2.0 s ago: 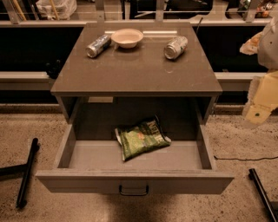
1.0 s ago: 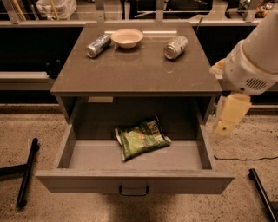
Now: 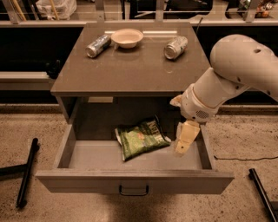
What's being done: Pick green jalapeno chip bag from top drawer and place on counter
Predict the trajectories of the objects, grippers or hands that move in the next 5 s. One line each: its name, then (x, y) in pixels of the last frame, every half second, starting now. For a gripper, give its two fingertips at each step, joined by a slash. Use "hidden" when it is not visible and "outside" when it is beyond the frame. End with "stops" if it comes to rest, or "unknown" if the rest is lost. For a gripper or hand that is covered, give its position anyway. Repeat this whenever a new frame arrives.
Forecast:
green jalapeno chip bag: (142, 138) (142, 138) (142, 138) (142, 138) (142, 138) (142, 138) (142, 138) (142, 139) (147, 137) (153, 133) (160, 130)
robot gripper: (178, 155)/(171, 102) (171, 155)/(164, 105) (165, 154)/(158, 107) (158, 154)/(152, 109) (152, 155)/(147, 111) (148, 156)/(143, 112) (145, 157)/(141, 114) (143, 151)/(141, 125) (147, 145)/(146, 127) (154, 140)/(153, 124) (162, 135)/(161, 121)

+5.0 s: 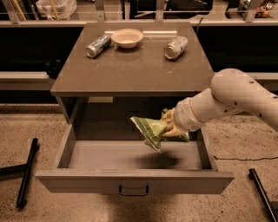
green jalapeno chip bag: (160, 130) (164, 121) (165, 108) (165, 94) (165, 80) (153, 61) (140, 45) (131, 44) (125, 44) (120, 44) (116, 43)
robot gripper: (162, 135)/(161, 121) (167, 126)/(166, 112) (169, 114)/(168, 99) (169, 100)/(169, 84) (169, 86)/(169, 69) (157, 67)/(159, 49) (145, 51)/(146, 34) (135, 49)/(137, 33) (129, 48)/(130, 33) (124, 48)/(124, 33) (119, 48)/(119, 33)

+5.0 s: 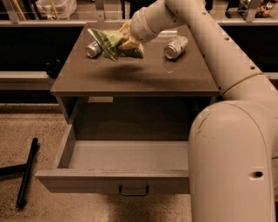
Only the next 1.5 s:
green jalapeno chip bag: (116, 43) (116, 63) stops
robot gripper: (119, 48)/(119, 33) (120, 60)/(115, 27) (138, 65)/(135, 14) (152, 64)/(151, 8)

